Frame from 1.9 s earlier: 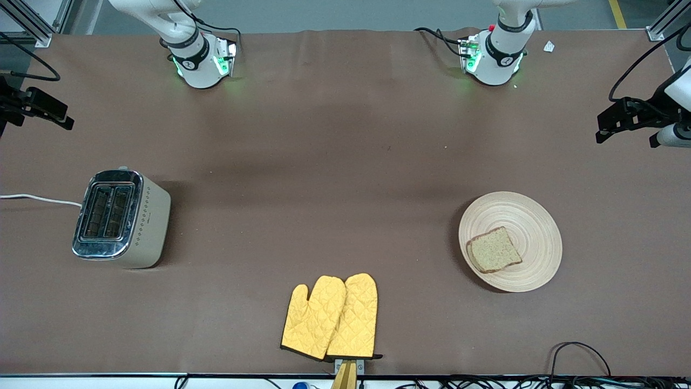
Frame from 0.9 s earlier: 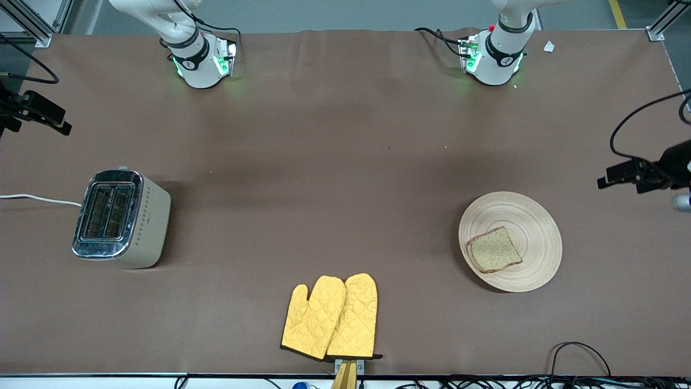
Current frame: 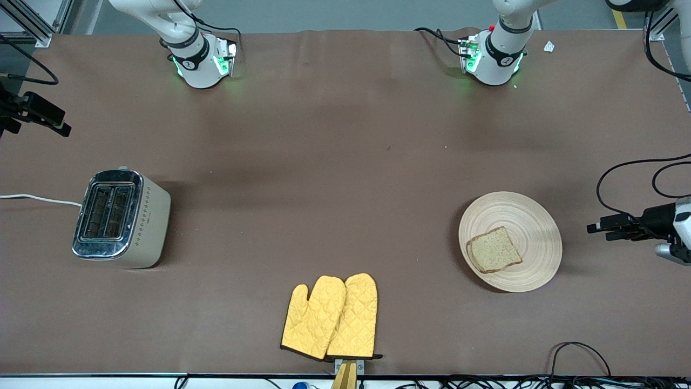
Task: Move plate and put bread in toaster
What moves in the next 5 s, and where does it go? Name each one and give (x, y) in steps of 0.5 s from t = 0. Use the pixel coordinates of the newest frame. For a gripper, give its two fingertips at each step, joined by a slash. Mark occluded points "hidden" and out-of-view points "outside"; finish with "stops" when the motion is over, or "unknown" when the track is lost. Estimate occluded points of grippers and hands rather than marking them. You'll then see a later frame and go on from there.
round wooden plate: (510, 241) (510, 241) (510, 241) (509, 241) (509, 241) (494, 237) (461, 230) (412, 224) (364, 225) (344, 225) (341, 226)
slice of bread: (493, 250) (493, 250) (493, 250) (493, 249) (493, 249) (474, 243) (439, 235) (390, 227) (343, 229) (324, 229) (322, 229)
robot's left gripper: (589, 230)/(606, 237) (573, 238)/(582, 242) (557, 241)/(563, 244) (550, 243)/(554, 245) (547, 242)/(548, 243) (535, 244)/(536, 245) (509, 244)/(510, 245) (447, 237)/(448, 238) (398, 236)/(399, 237) (378, 234)/(379, 235) (377, 235)/(379, 237)
robot's right gripper: (21, 130)/(68, 133) (21, 130)/(68, 133) (21, 131)/(67, 134) (25, 134)/(70, 138) (25, 134)/(70, 138) (25, 134)/(70, 138) (26, 134)/(71, 138) (53, 134)/(97, 133) (109, 170)/(144, 169) (173, 192)/(204, 194) (225, 214)/(253, 215)

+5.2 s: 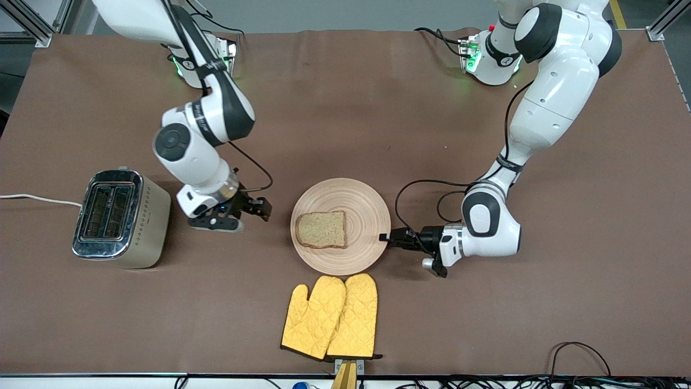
slice of bread: (322, 229) (322, 229) (322, 229) (322, 229) (322, 229) (322, 229) (322, 229) (300, 214) (274, 197) (188, 205) (122, 212)
robot's left gripper: (379, 237)/(385, 241) (411, 253)/(425, 259) (436, 259)/(458, 264) (511, 246)/(540, 254) (557, 213)/(597, 222) (602, 167)/(651, 173) (606, 148)/(657, 153) (608, 127)/(659, 131) (607, 126)/(658, 130) (607, 115)/(659, 118) (595, 108)/(643, 111)
robot's right gripper: (241, 216)/(267, 218) (274, 220)/(297, 220) (282, 225)/(300, 225) (290, 226)/(306, 226) (292, 228)/(305, 228) (294, 230)/(305, 230) (297, 231)/(303, 231) (301, 223)/(302, 223) (252, 185)/(253, 185) (165, 184)/(167, 185) (94, 193)/(96, 194)

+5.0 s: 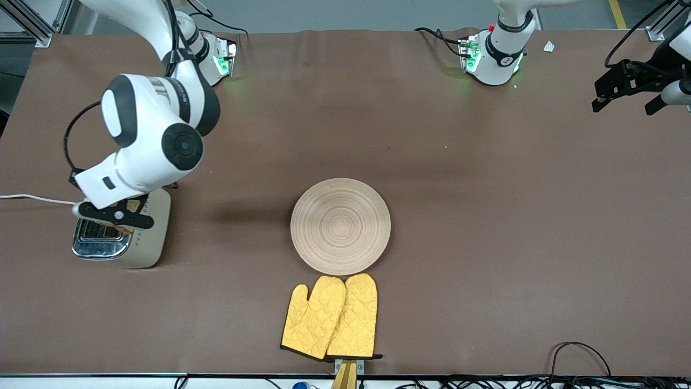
slice of bread: (118, 213) (90, 208) (93, 204) (91, 204) (94, 204) (102, 209) (109, 214) stops
robot's left gripper: (596, 108)/(644, 111) (595, 119)/(642, 120) (592, 124)/(638, 125) (592, 130)/(638, 132) (595, 132)/(642, 133) (597, 132)/(644, 133) (596, 132)/(643, 133) (597, 132)/(644, 133) (596, 132)/(644, 133) (596, 136)/(644, 138) (594, 137)/(643, 138)
robot's right gripper: (90, 193)/(92, 194) (67, 198)/(68, 199) (76, 204)/(77, 204) (72, 204)/(74, 204) (76, 202)/(78, 202) (85, 208)/(87, 208) (90, 221)/(101, 221) (74, 222)/(118, 230) (34, 185)/(80, 195) (24, 128)/(69, 131) (36, 123)/(79, 124)

